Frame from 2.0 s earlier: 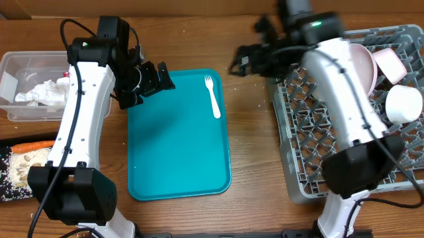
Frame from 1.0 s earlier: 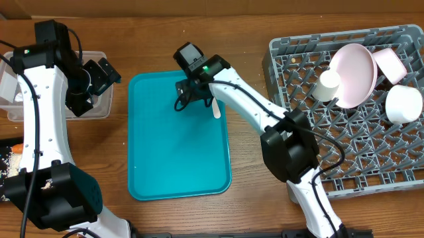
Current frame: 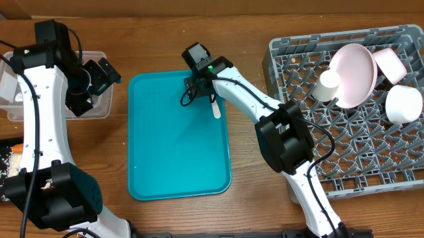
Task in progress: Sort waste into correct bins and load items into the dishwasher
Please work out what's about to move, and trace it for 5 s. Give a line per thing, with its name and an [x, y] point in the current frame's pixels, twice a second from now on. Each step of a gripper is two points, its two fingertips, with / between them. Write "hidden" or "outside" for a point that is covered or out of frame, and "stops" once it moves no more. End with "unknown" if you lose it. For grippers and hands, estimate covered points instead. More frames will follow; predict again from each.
robot's right gripper: [192, 91]/[212, 85] [197, 91]/[210, 87] [200, 91]/[209, 89] [201, 90]/[208, 88] [199, 90]/[207, 88] [190, 82]/[209, 77] [192, 88]/[210, 83] [195, 86]/[205, 83] [196, 86]/[206, 84] [198, 87]/[203, 85] [213, 78]/[213, 78]

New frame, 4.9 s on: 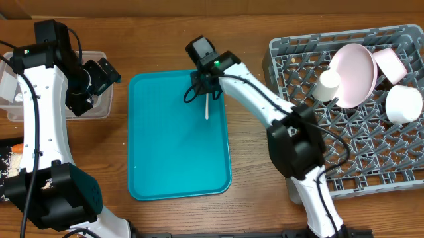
robot's right gripper: [205, 84]/[205, 84] [299, 58]/[299, 58] [282, 70]/[295, 67] [283, 75]/[306, 75] [291, 124]/[322, 130] [286, 145]/[322, 151] [281, 120]/[312, 125] [289, 132]/[320, 123] [304, 131]/[339, 127] [301, 134]/[333, 133] [304, 134]/[337, 135]

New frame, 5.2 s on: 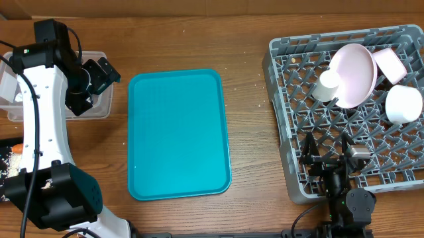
robot's left gripper: [93, 105]/[118, 80] [92, 109]/[118, 84] [90, 136]/[122, 116] [131, 101]/[168, 95] [126, 109]/[166, 107] [134, 121]/[171, 120] [112, 136]/[146, 131] [112, 138]/[145, 136] [110, 140]/[145, 139] stops

